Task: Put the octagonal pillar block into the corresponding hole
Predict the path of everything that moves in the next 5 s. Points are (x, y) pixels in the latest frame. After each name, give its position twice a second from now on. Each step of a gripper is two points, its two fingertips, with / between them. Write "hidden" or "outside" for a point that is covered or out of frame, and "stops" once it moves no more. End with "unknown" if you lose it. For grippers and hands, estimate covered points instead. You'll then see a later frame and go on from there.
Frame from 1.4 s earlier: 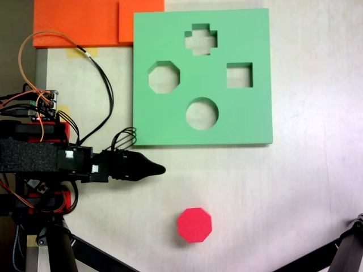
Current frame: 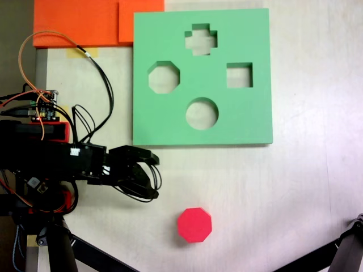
red octagonal pillar block: (195, 225) (195, 225) (195, 225) (195, 225) (195, 225) (194, 224) (201, 206) (194, 166) (174, 117) (158, 77) (161, 71)
black robot gripper: (157, 196)/(158, 163) (168, 222)/(171, 182) (191, 246)/(193, 203) (193, 258)/(195, 210) (193, 246)/(196, 210) (192, 240)/(196, 209) (195, 221)/(201, 191) (186, 179)/(192, 149) (165, 130)/(173, 100) (150, 90)/(158, 60) (154, 84)/(160, 55)

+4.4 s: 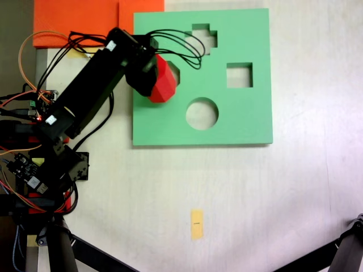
red octagonal pillar block: (157, 78) (160, 72) (162, 70) (162, 70) (162, 71) (162, 72) stops
black robot gripper: (149, 91)/(157, 61) (153, 85)/(160, 56) (154, 83)/(161, 54) (154, 83)/(161, 55) (155, 83)/(161, 54) (158, 81)/(159, 51) (161, 79)/(158, 48) (167, 103)/(163, 81) (174, 144)/(172, 138) (165, 154)/(163, 155) (165, 154)/(163, 155)

